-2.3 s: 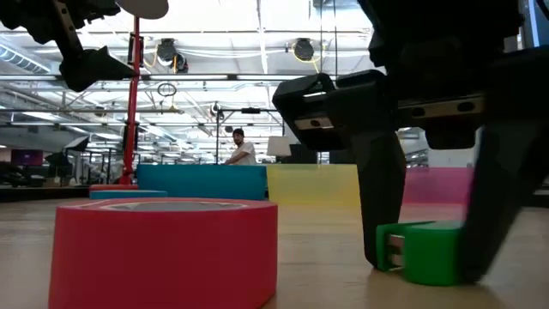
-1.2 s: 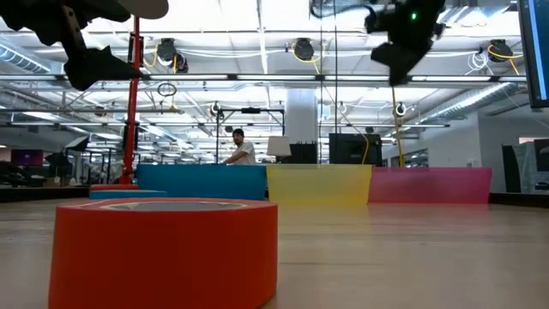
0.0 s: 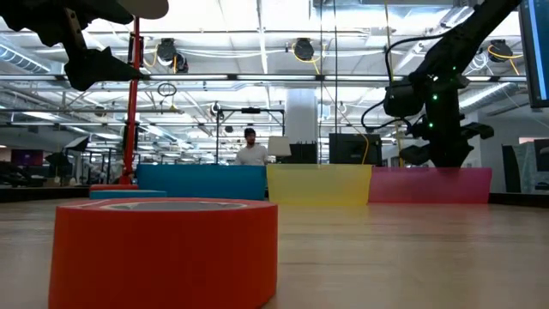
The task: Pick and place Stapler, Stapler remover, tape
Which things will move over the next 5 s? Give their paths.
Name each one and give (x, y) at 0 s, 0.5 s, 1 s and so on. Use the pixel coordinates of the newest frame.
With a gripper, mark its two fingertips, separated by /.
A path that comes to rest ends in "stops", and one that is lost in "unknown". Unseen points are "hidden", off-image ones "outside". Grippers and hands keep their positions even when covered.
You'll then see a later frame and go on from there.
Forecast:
robot's left gripper: (144, 75)/(134, 20) (144, 75)/(134, 20) (147, 68)/(136, 10) (149, 60)/outside (149, 60)/outside (148, 62)/outside (148, 63)/(139, 0) (148, 63)/(139, 1) (148, 64)/(139, 3) (148, 62)/outside (152, 52)/outside
robot's right gripper: (449, 179)/(453, 177) (440, 179)/(453, 175) (416, 156)/(426, 159) (466, 103)/(472, 108) outside outside outside outside outside outside outside

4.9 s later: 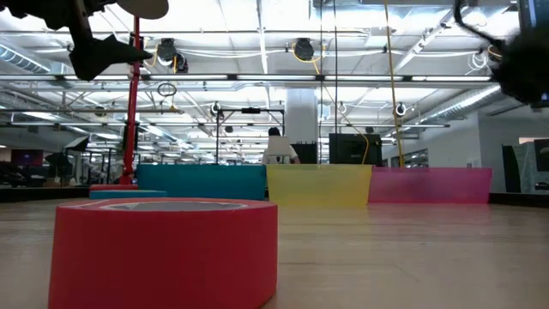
yellow tape roll: hidden (347, 9) (277, 2) hidden hidden hidden hidden (271, 4) (247, 24) (213, 94) (190, 161)
robot's left gripper: (151, 54)/outside (163, 36)/outside (174, 27)/outside (210, 47)/outside (270, 26)/outside (273, 41)/outside (273, 42)/outside (275, 28)/outside (262, 37)/(264, 32) (208, 97)/(210, 95) (184, 160)/(186, 159)
robot's right gripper: outside outside outside outside outside outside outside outside outside outside/(269, 3) outside/(268, 21)

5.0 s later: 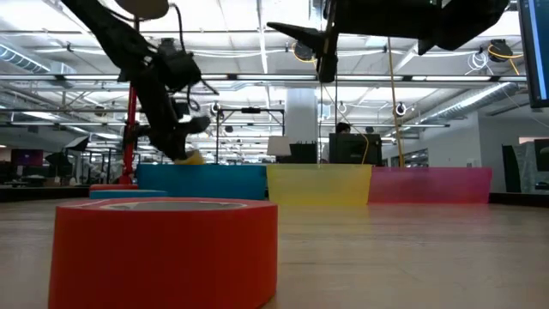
robot's left gripper: (184, 160)/(186, 159) (185, 171)/(187, 171) (164, 178)/(167, 179) (164, 177)/(174, 181) (154, 138)/(170, 139) (57, 76)/(61, 57) outside outside outside outside (86, 16)/(85, 8)

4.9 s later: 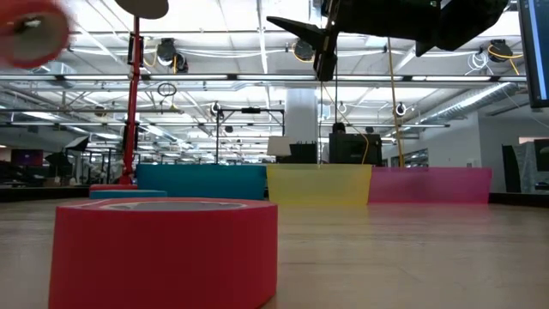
red tape roll: (30, 32) (186, 70) (209, 117) (205, 166) hidden hidden hidden hidden hidden hidden hidden
robot's left gripper: (7, 14)/(4, 4) (205, 62)/(207, 60) (223, 116)/(226, 115) (217, 169)/(219, 169) (222, 168)/(225, 168) (215, 174)/(217, 174) (216, 185)/(219, 185) (213, 186)/(223, 186) (214, 119)/(228, 112) (177, 46)/(185, 28) outside
robot's right gripper: outside/(268, 16) outside/(268, 15) outside/(268, 16) outside/(268, 16) outside/(268, 20) (268, 15)/(268, 41) (268, 24)/(269, 47) (268, 24)/(269, 47) (268, 26)/(269, 51) (268, 31)/(270, 59) outside/(269, 14)

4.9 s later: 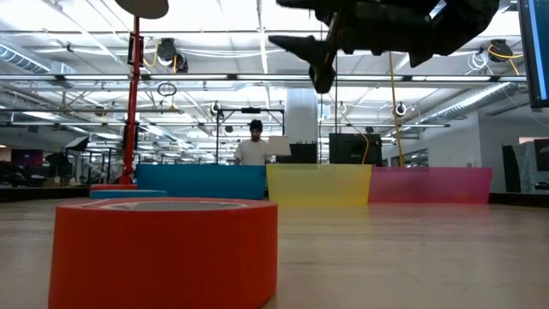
red tape roll: (164, 257) (164, 257) (164, 257) (164, 257) (164, 257) (154, 252) (147, 166) (202, 83) (238, 64) (240, 126) hidden
robot's left gripper: outside (188, 85)/(174, 40) (203, 95)/(173, 19) (219, 151)/(187, 89) (224, 164)/(208, 126) (178, 263)/(140, 247) (166, 219)/(160, 214) (230, 18)/(230, 12) (236, 66)/(238, 65) (234, 127)/(235, 127) (237, 173)/(239, 173)
robot's right gripper: (274, 2)/(269, 35) outside outside outside outside outside outside outside outside outside outside

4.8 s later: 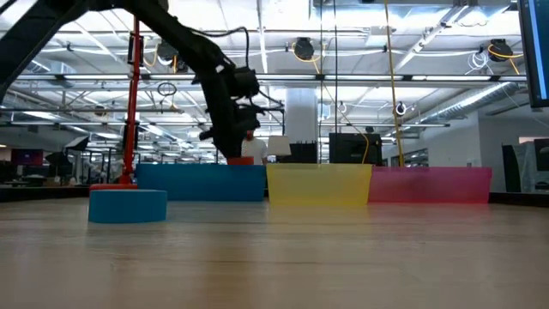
blue tape roll: (128, 206) (128, 206) (128, 206) (128, 206) (128, 206) (128, 206) (128, 206) (128, 206) (128, 206) (126, 200) (151, 158)
robot's left gripper: (237, 162)/(238, 162) (239, 176)/(240, 176) (235, 187)/(237, 186) (236, 192)/(238, 192) (234, 192)/(243, 192) (230, 136)/(242, 131) (171, 93)/(178, 79) (141, 152)/(150, 138) (136, 171)/(153, 161) (109, 227)/(128, 226) (120, 196)/(122, 195)
robot's right gripper: outside outside/(331, 9) (342, 31)/(343, 49) (377, 26)/(374, 47) (388, 27)/(383, 49) (390, 24)/(384, 47) (394, 20)/(385, 44) stops

